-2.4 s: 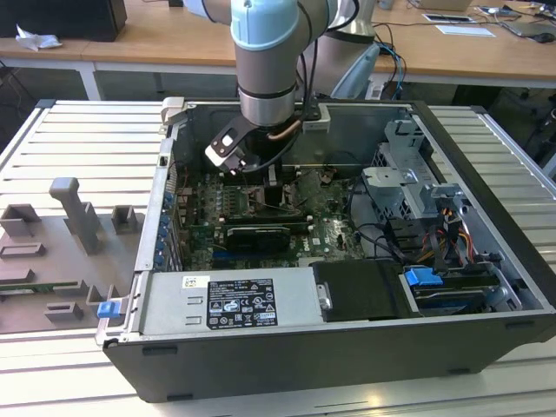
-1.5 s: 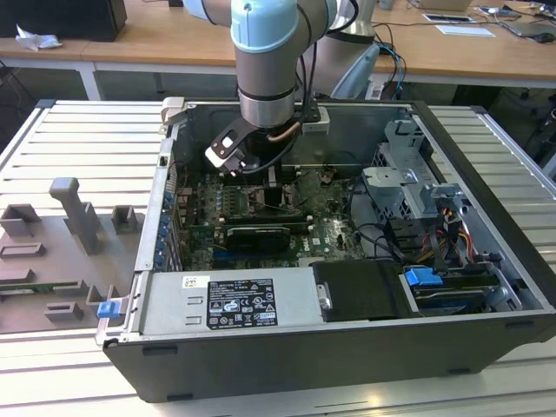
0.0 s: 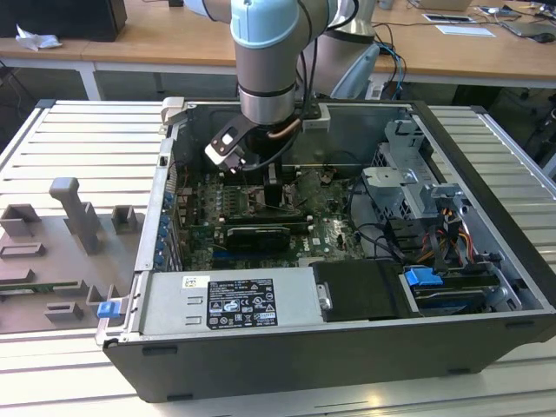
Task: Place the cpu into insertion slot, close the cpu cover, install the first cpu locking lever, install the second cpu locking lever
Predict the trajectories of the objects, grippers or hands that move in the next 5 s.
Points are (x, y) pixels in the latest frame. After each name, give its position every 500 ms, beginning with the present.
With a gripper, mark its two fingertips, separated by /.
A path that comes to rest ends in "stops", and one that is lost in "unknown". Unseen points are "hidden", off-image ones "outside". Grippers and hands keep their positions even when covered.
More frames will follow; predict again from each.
gripper: (273, 211)/(271, 190) (273, 210)/(271, 189) (273, 206)/(271, 193) (272, 201)/(272, 198) (272, 199)/(272, 199) (272, 198)/(272, 198) (273, 195)/(273, 195) (273, 194)/(273, 193) (273, 190)/(273, 190) (275, 187)/(275, 187) (277, 185)/(277, 185)

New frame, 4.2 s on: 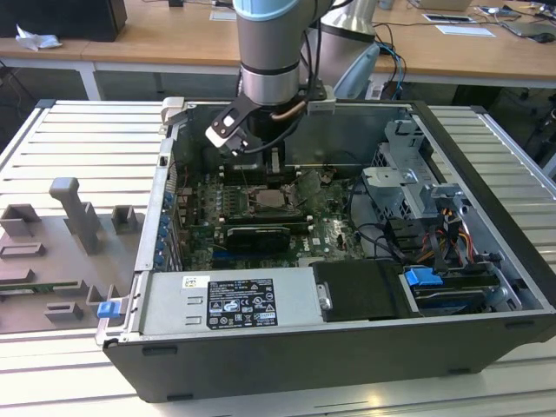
gripper: (275, 190)/(275, 190) (275, 185)/(275, 185) (278, 185)/(278, 185) (278, 184)/(278, 183) (281, 184)/(281, 183) (281, 182)/(281, 182) (284, 180)/(284, 180) (289, 176)/(289, 176) (291, 174)/(290, 174) (300, 174)/(300, 174) (318, 175)/(318, 175)

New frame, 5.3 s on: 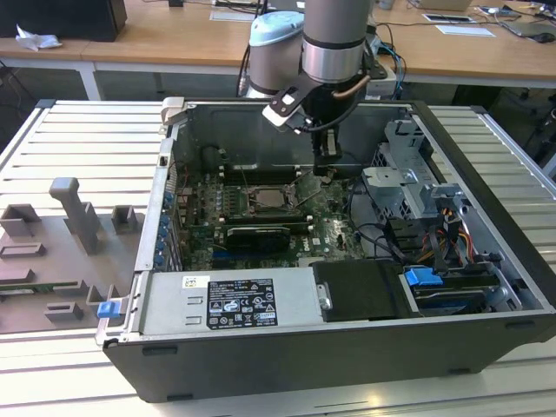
metal CPU cover: (305, 188) (305, 188) (305, 188) (304, 187) (303, 186) (301, 185) (300, 185) (298, 184) stops
gripper: (323, 177)/(323, 177) (330, 178)/(330, 178) (333, 182)/(333, 181) (329, 183)/(329, 183) (326, 182)/(326, 181) (321, 182)/(321, 182) (319, 182)/(319, 182) (316, 182)/(316, 182) stops

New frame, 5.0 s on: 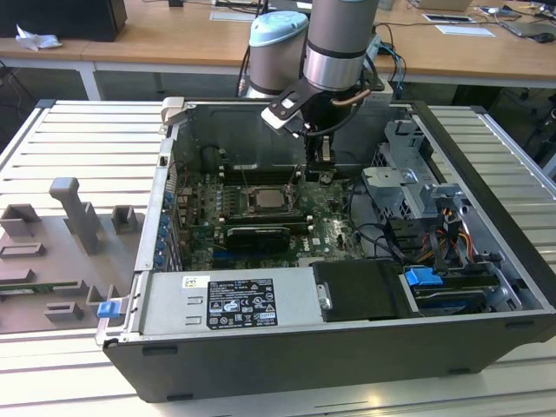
metal CPU cover: (295, 183) (293, 183) (291, 183) (288, 183) (283, 188) (278, 192) (273, 196) stops
gripper: (312, 182)/(312, 182) (309, 182)/(309, 182) (307, 182)/(307, 182) (303, 182)/(303, 182) (299, 182)/(299, 182) (295, 184)/(295, 183) (290, 185)/(290, 185) (283, 186)/(283, 186) (280, 187)/(280, 187) stops

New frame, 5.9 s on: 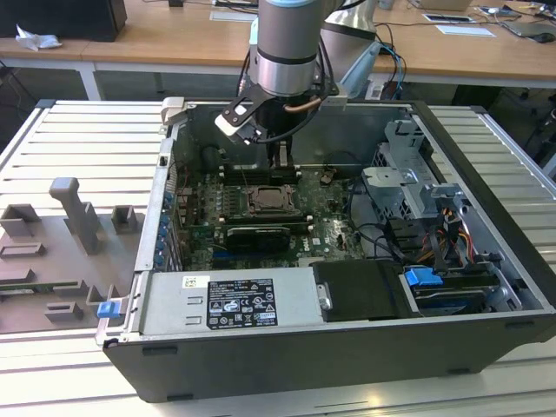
gripper: (275, 187)/(275, 187) (275, 186)/(275, 186) (276, 180)/(276, 180) (276, 177)/(276, 176) stops

